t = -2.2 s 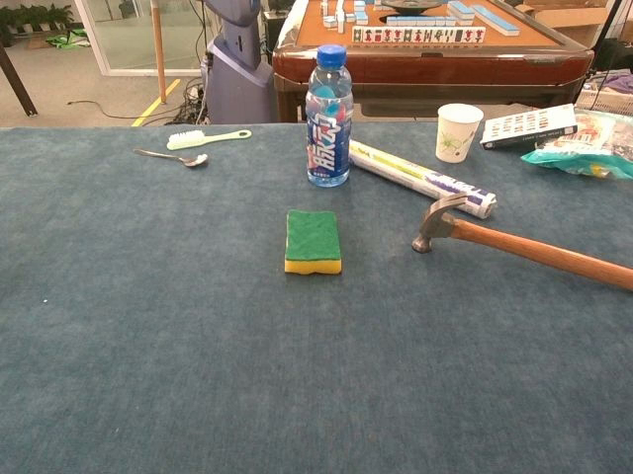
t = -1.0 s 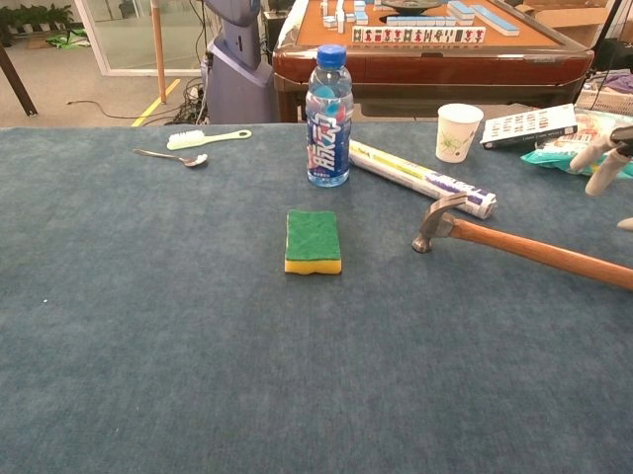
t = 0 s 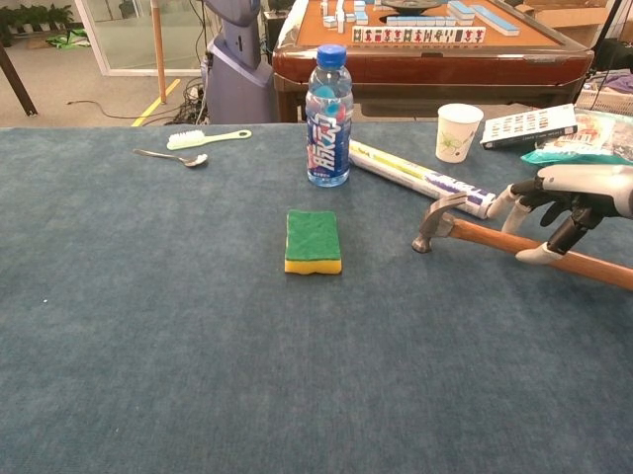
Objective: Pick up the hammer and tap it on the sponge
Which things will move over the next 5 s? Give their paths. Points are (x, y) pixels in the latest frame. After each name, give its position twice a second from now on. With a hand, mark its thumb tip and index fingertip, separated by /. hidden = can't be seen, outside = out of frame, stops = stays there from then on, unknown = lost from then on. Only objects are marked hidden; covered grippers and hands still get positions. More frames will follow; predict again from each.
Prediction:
claw hammer with wooden handle: (526, 247) (526, 247) (526, 247) (526, 247) (526, 247) (527, 247) (527, 245) (519, 230) (506, 208) (495, 195) (489, 184)
five-fingered robot hand: (517, 256)/(506, 235) (508, 258)/(500, 250) (506, 255)/(500, 251) (503, 250)/(499, 256) (504, 250)/(503, 261) (508, 248)/(508, 265) (509, 244)/(510, 264) (502, 232)/(505, 253) (490, 215)/(496, 236) (479, 200)/(484, 223) (469, 188)/(476, 213)

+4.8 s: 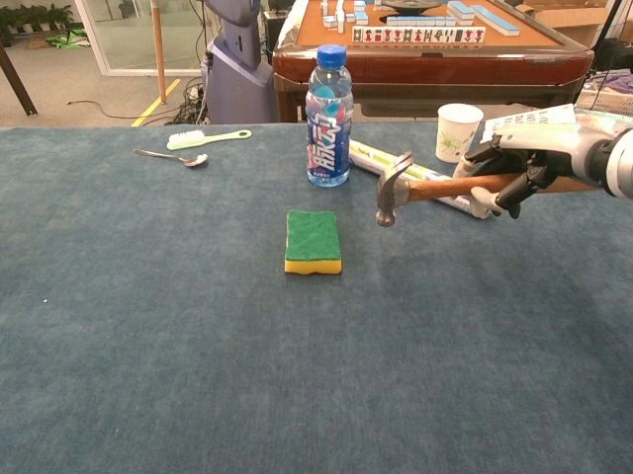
claw hammer with wooden handle: (493, 186) (485, 181) (465, 178) (449, 183) (439, 200) (436, 169) (433, 203) (439, 155) (464, 142) (451, 176) (437, 197)
five-fingered robot hand: (473, 191)/(480, 215) (463, 185)/(471, 208) (437, 183)/(445, 207) (417, 188)/(426, 212) (405, 206)/(415, 229) (405, 173)/(413, 198) (399, 210)/(408, 233) (407, 161)/(417, 192) (427, 148)/(438, 180) (417, 184)/(430, 212) (403, 206)/(418, 234)

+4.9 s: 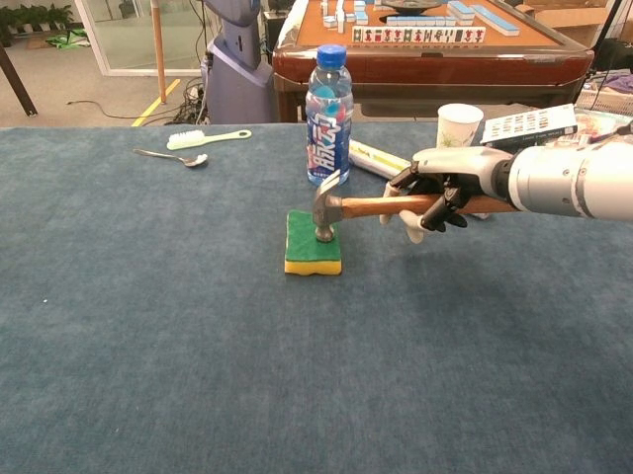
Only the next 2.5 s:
claw hammer with wooden handle: (436, 204) (439, 167) (489, 161) (498, 189) (497, 220) (488, 241)
five-fingered robot hand: (402, 213)/(416, 241) (408, 176)/(423, 204) (444, 166)/(467, 196) (454, 192)/(476, 221) (466, 208)/(471, 203) (475, 207)/(455, 153)

